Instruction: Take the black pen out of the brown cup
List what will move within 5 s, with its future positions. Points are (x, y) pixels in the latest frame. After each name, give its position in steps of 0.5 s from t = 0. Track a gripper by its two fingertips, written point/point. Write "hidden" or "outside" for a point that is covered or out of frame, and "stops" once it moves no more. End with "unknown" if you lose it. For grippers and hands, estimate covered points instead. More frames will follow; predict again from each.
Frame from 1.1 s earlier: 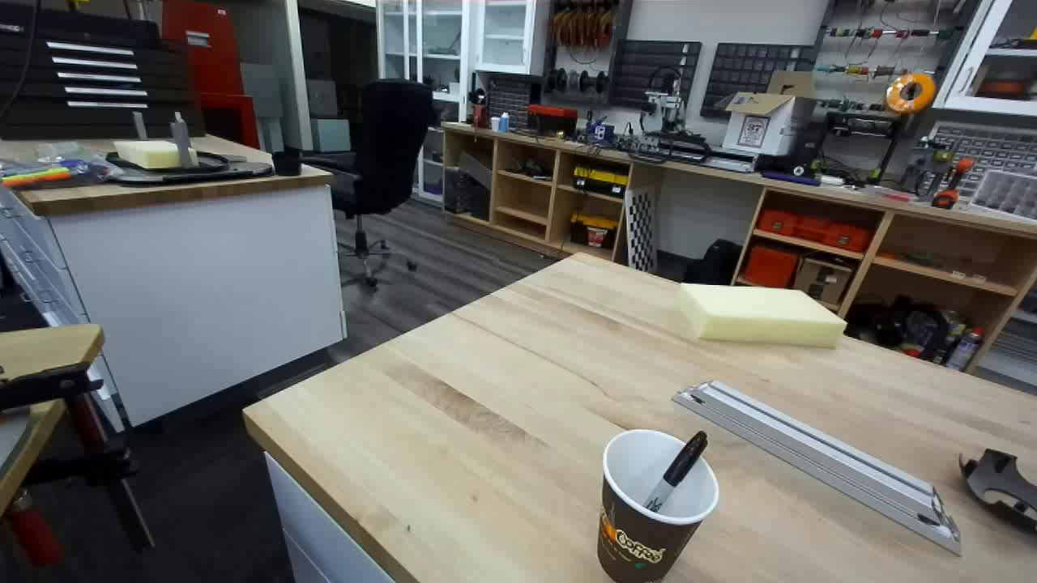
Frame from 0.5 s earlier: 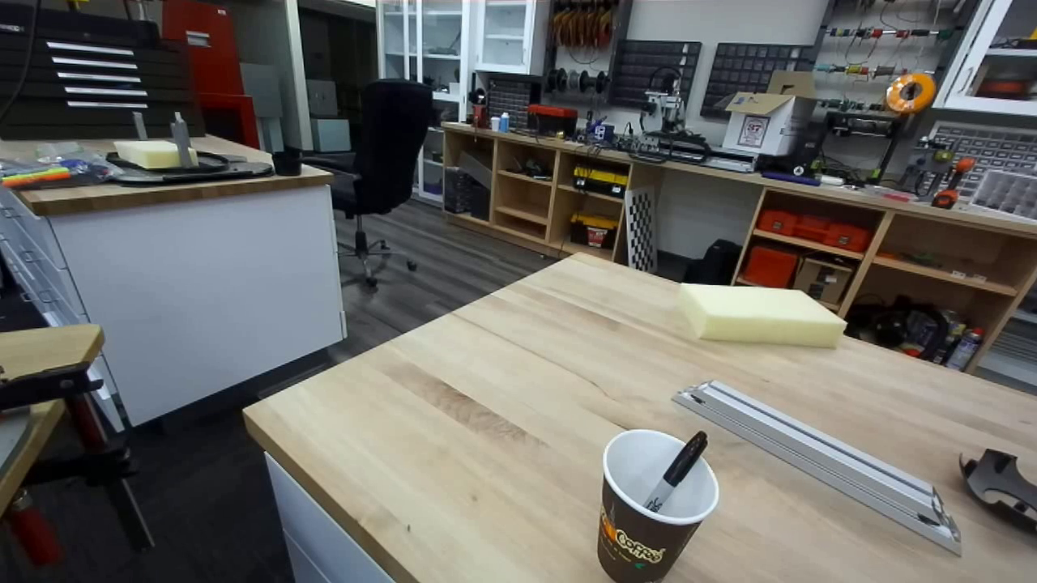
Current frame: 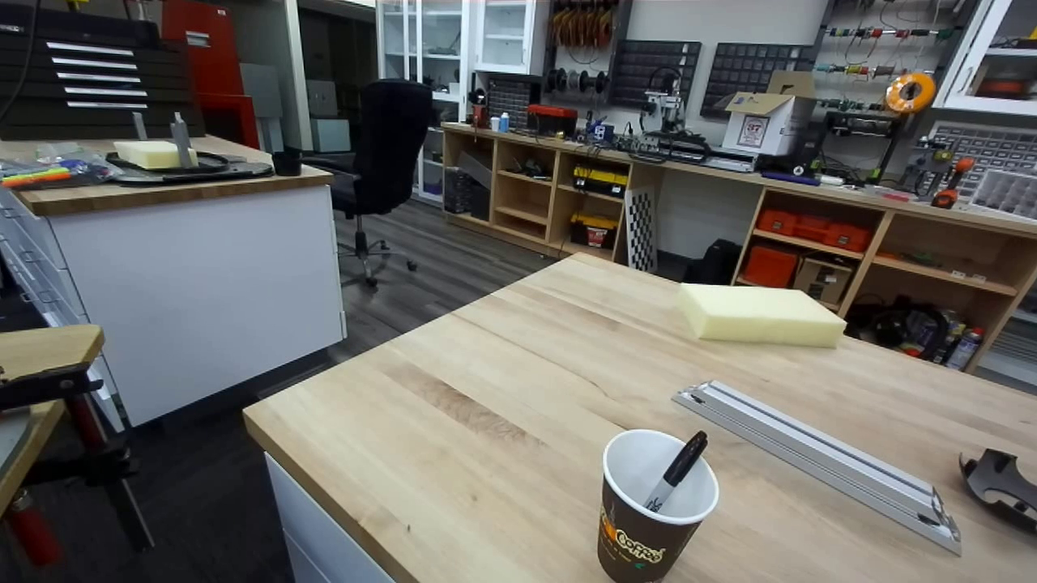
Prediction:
gripper: outside (250, 23)/(236, 7) (368, 135)/(331, 118) (493, 230)/(439, 208) (623, 261)/(549, 234) (685, 290)/(609, 257) (727, 355)/(653, 311) (754, 440)/(675, 374) (731, 478)/(668, 406) (730, 457)/(675, 394) (718, 446)/(685, 407)

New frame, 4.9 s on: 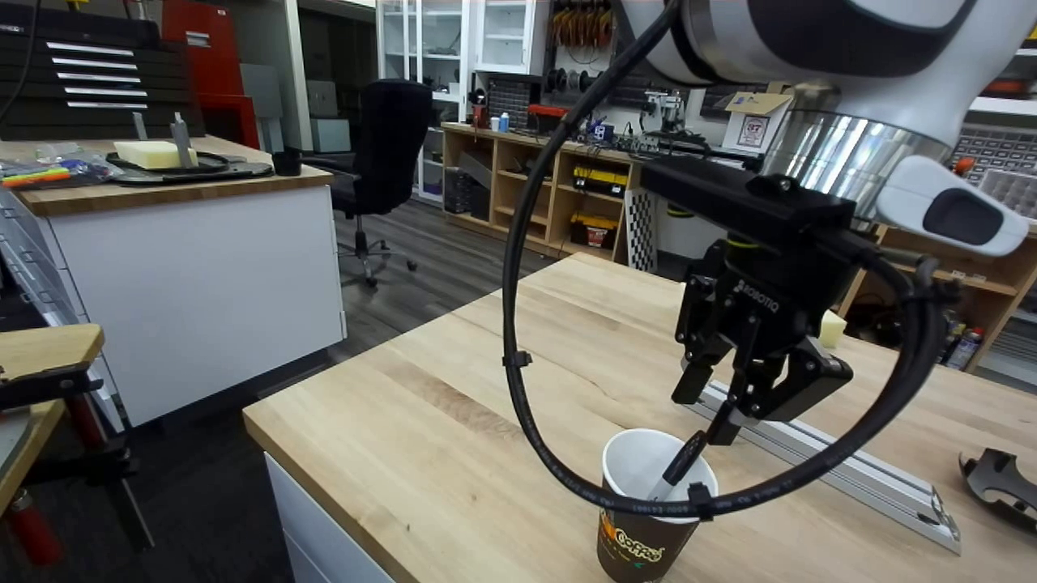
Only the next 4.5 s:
black-capped marker pen: (659, 494) (659, 494) (648, 484) (653, 479) (655, 447) (667, 334) (584, 257) (514, 276) (492, 319) (472, 360)
gripper: (717, 443)/(684, 406) (715, 460)/(679, 415) (693, 457)/(682, 441) (698, 451)/(688, 438) (705, 411)/(694, 400) (736, 283)/(722, 275) (608, 211)/(600, 205) (537, 236)/(529, 231) (488, 249)/(474, 241) (500, 241)/(461, 221)

